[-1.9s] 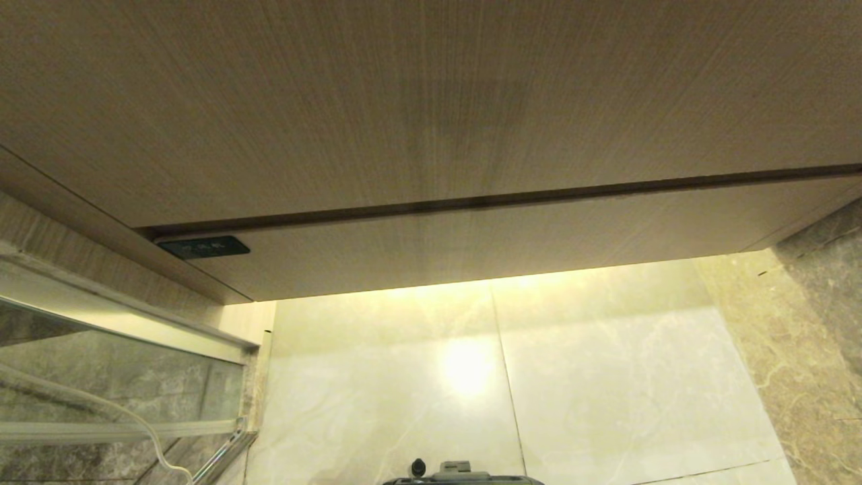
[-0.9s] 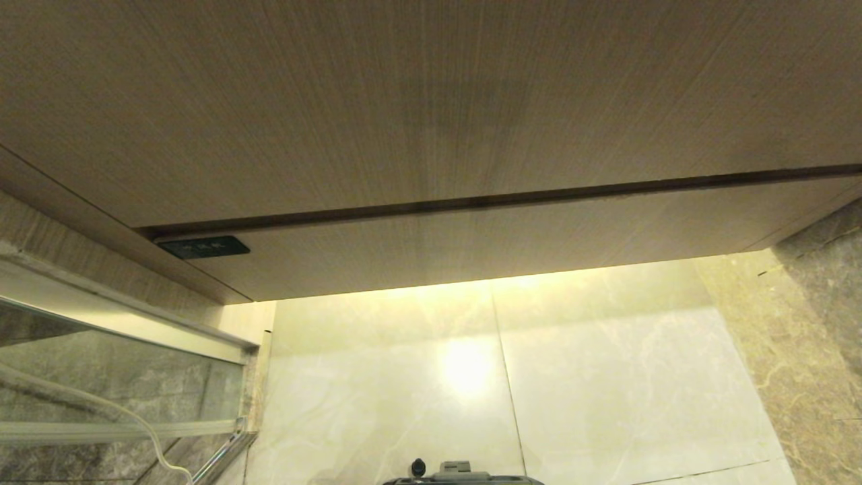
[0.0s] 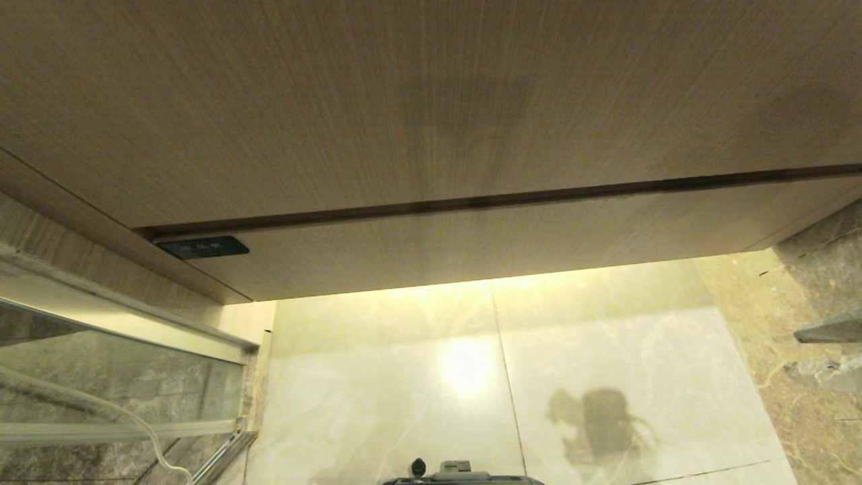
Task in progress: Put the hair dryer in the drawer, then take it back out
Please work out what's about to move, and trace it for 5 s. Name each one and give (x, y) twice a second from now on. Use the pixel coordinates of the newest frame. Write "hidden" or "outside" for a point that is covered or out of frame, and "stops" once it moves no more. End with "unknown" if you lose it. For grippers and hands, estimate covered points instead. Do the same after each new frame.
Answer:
wooden drawer: (493, 243) (493, 243) (493, 243) (493, 243) (493, 243) (493, 243) (493, 243) (493, 243) (495, 252) (499, 272) (501, 282)
robot's right gripper: (817, 345) (729, 317) (695, 262) (675, 254) (650, 235) (638, 227) (628, 222) (620, 220) (633, 258) (651, 290) (673, 306)

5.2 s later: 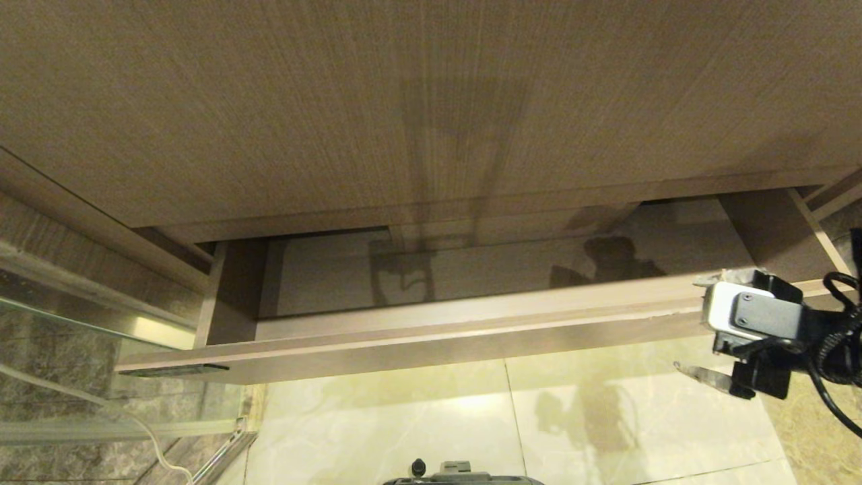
wooden drawer: (501, 283) (504, 293) (507, 306) (510, 322) (514, 339) (515, 345) stops
robot's right gripper: (702, 326) (809, 416) (848, 400) (851, 389) (858, 419) outside outside outside stops

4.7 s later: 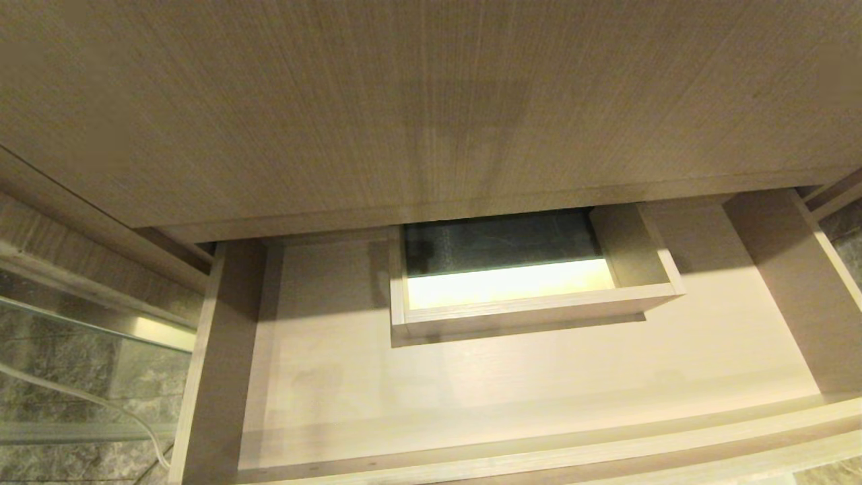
wooden drawer: (516, 348) (516, 348) (517, 350) (513, 356) (509, 361) (503, 367) (499, 371) (496, 373) (494, 375) (483, 374) (440, 376)
white hair dryer: hidden hidden hidden hidden hidden (837, 13) (805, 57) (787, 86) (773, 108) (739, 104) (602, 93)

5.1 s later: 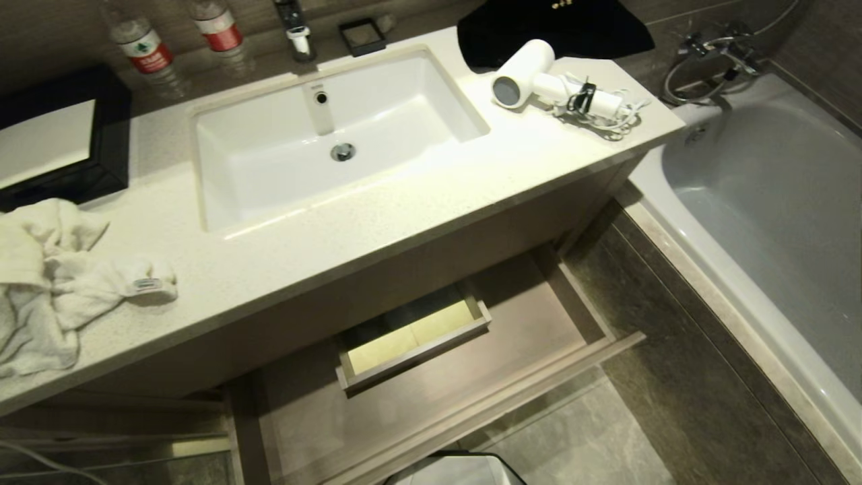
wooden drawer: (424, 379) (409, 382) (408, 396) (407, 423) (430, 436) (436, 440) stops
white hair dryer: (552, 89) (519, 88) (523, 104) (530, 134) (539, 167) (541, 178) stops
robot's right gripper: outside outside outside outside outside outside outside outside (813, 240) (738, 198) (641, 196)

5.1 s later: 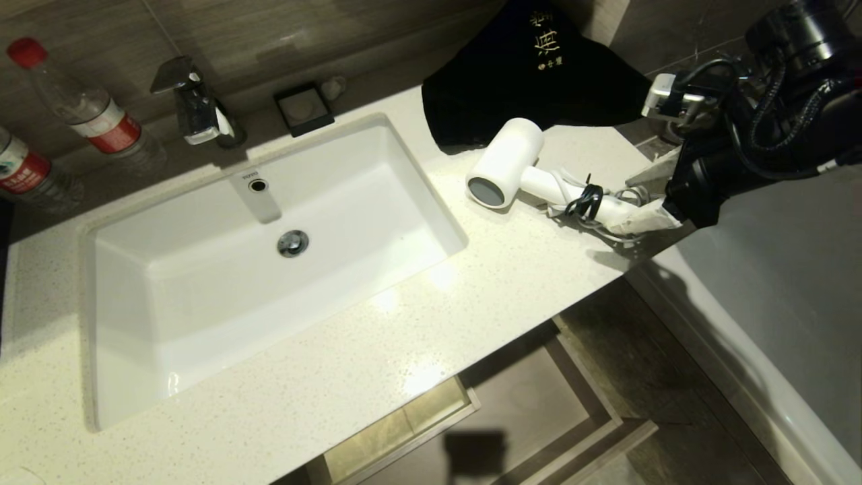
wooden drawer: (436, 445) (436, 445) (436, 445) (436, 445) (436, 445) (436, 445) (417, 433) (407, 412) (406, 387) (405, 363) (409, 341)
white hair dryer: (545, 182) (545, 182) (545, 182) (549, 180) (562, 172) (608, 150) (665, 139) (725, 137) (758, 148) (774, 147) (780, 142)
robot's right gripper: (637, 199) (611, 197) (594, 198) (591, 200) (605, 194) (658, 172) (727, 168) (802, 181) (846, 198) outside outside

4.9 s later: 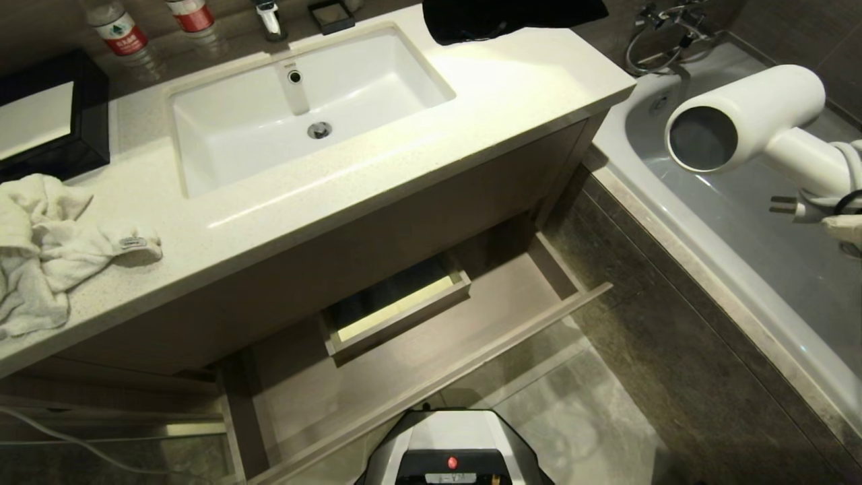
wooden drawer: (404, 342) (441, 333) (471, 331) (497, 338) (522, 344) (546, 350) (547, 350) (551, 347) (556, 346) (564, 340) (571, 335)
white hair dryer: (781, 143) (776, 140) (784, 141) (783, 149) (781, 156) (780, 164) (788, 179) (801, 201) (820, 224) (835, 250) (836, 261)

